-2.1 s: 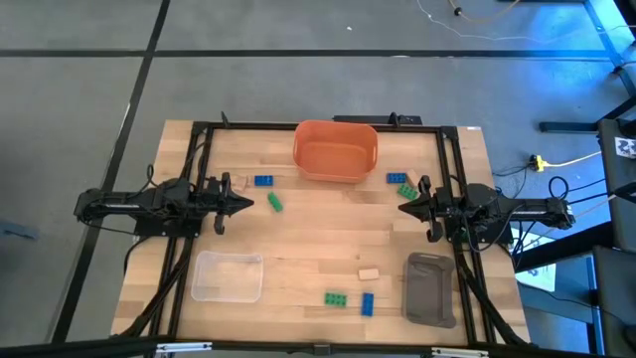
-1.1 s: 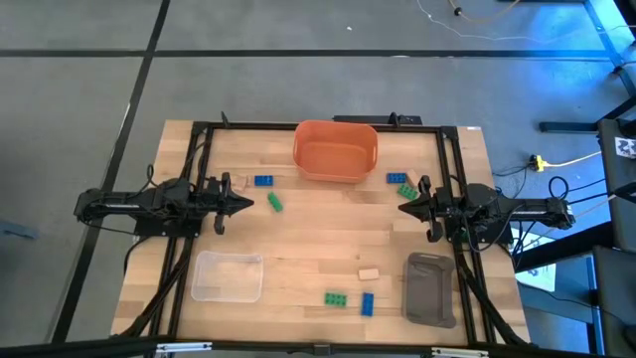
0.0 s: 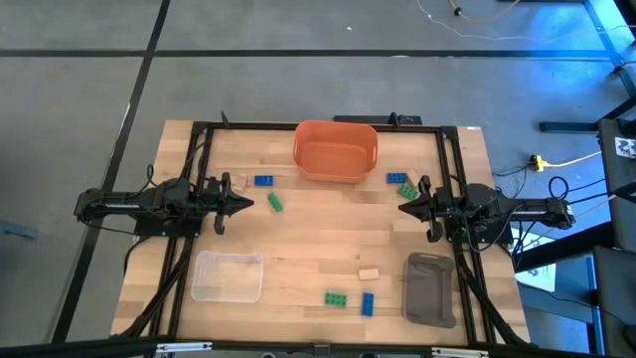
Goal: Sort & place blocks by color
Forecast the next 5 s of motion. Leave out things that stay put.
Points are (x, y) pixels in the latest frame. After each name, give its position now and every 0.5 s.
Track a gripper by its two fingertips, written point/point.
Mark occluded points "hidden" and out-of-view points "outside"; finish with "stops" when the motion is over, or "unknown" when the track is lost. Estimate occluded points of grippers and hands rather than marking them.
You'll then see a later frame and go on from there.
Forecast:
blue toy brick: (263, 180) (263, 180) (263, 180) (263, 180) (263, 180) (263, 180) (263, 180) (263, 180) (264, 178) (264, 172) (265, 167)
robot's left gripper: (254, 204)/(254, 204) (254, 204)/(254, 204) (254, 204)/(254, 204) (254, 203)/(254, 203) (253, 191)/(253, 191) (248, 169)/(251, 181) (247, 158)/(258, 171) (257, 164)/(263, 179) (263, 173)/(265, 189) (261, 175)/(263, 190) (259, 178)/(260, 185)

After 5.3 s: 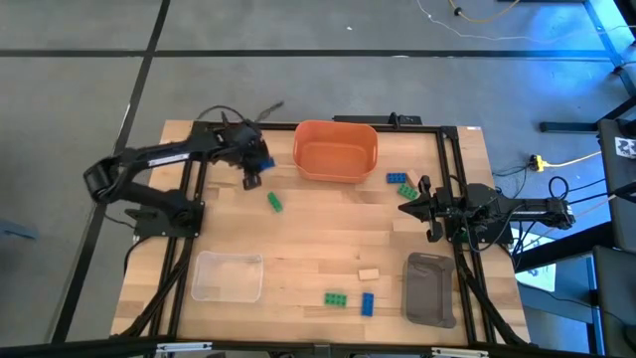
blue toy brick: (265, 164) (266, 167) (267, 182) (267, 192) (266, 202) (255, 249) (243, 277) (237, 282) (236, 280) (238, 282) (241, 283)
robot's left gripper: (261, 163)/(263, 170) (263, 164)/(265, 172) (267, 185)/(268, 194) (267, 184)/(267, 193) (266, 203)/(265, 212) (255, 255)/(253, 263) (237, 277)/(237, 286) (233, 281)/(233, 290) (232, 274)/(232, 288) (237, 269)/(238, 284) (283, 211)/(282, 229)

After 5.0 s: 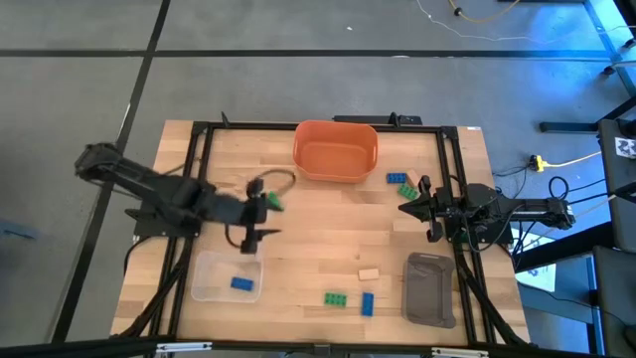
robot's left gripper: (283, 211)/(282, 229) (279, 187)/(277, 205) (274, 190)/(272, 208) (274, 186)/(273, 204) stops
robot's right gripper: (399, 208)/(399, 208) (399, 208)/(399, 207) (399, 208)/(399, 208) (399, 208)/(399, 207) (404, 203)/(404, 202) (409, 195)/(408, 190) (398, 197)/(402, 184) (404, 192)/(415, 185) (401, 194)/(412, 186) (402, 199)/(410, 193) (387, 204)/(392, 198)

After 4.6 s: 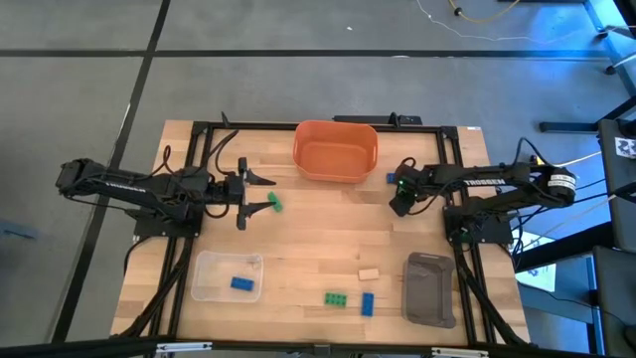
green toy brick: hidden hidden (363, 199) (356, 180) (348, 156) (346, 156) (346, 161) stops
robot's left gripper: (276, 184)/(277, 202) (276, 184)/(277, 202) (276, 184)/(277, 202) (276, 184)/(277, 202) (276, 184)/(277, 202) (276, 184)/(277, 202) (276, 184)/(277, 202) (276, 184)/(277, 202) (279, 189)/(280, 204) (279, 196)/(273, 209) (279, 198)/(272, 210)
robot's right gripper: (403, 199)/(409, 194) (378, 208)/(381, 201) (363, 213)/(365, 205) (348, 163)/(353, 156) (346, 157)/(351, 151) (342, 161)/(354, 145) (348, 188)/(353, 166) (362, 202)/(362, 178) stops

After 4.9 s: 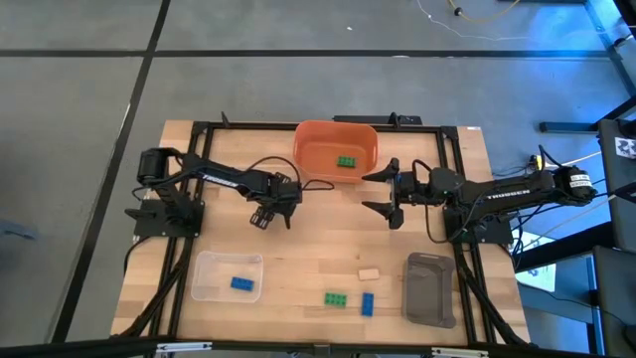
green toy brick: hidden hidden hidden (295, 180) (298, 181) (315, 188) (320, 189) (321, 190) (324, 191) (328, 189) (336, 177)
robot's left gripper: (279, 198)/(272, 210) (273, 198)/(271, 203) (300, 186)/(300, 191) (300, 179)/(301, 185) (301, 178)/(302, 184) (324, 189)/(324, 194) (327, 189)/(327, 194) (327, 189)/(327, 195) (332, 193)/(332, 199) (332, 192)/(332, 198) (327, 190)/(327, 198)
robot's right gripper: (362, 202)/(362, 178) (362, 202)/(362, 178) (361, 203)/(361, 179) (361, 203)/(361, 179) (357, 205)/(358, 183) (328, 207)/(331, 184) (323, 211)/(323, 189) (322, 206)/(323, 193) (320, 207)/(321, 194) (320, 204)/(321, 197) (326, 205)/(326, 199)

